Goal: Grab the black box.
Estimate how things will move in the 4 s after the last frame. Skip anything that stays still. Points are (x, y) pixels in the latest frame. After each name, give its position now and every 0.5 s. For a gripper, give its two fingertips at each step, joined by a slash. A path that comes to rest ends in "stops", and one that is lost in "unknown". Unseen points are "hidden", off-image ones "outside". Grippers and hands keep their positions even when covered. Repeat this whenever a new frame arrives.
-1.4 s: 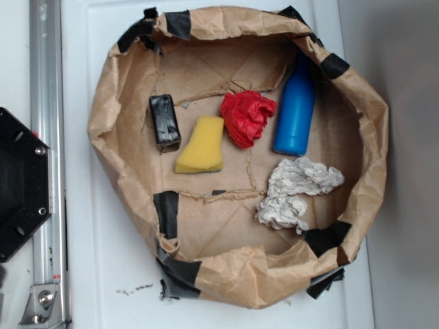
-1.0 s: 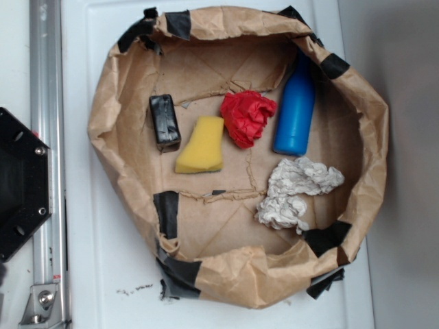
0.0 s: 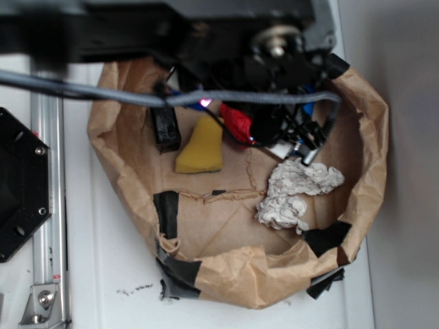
crumpled red paper: (247, 117) (247, 117) (247, 117) (247, 117) (247, 117) (248, 119) (254, 121) stops
black robot gripper: (252, 69)/(246, 134) (203, 79)/(196, 146) (193, 81)/(187, 148) (183, 85)/(179, 146) (174, 90)/(171, 144) (186, 97)/(181, 138) (210, 104)/(203, 141) (201, 104)/(196, 142) (200, 112)/(193, 150)

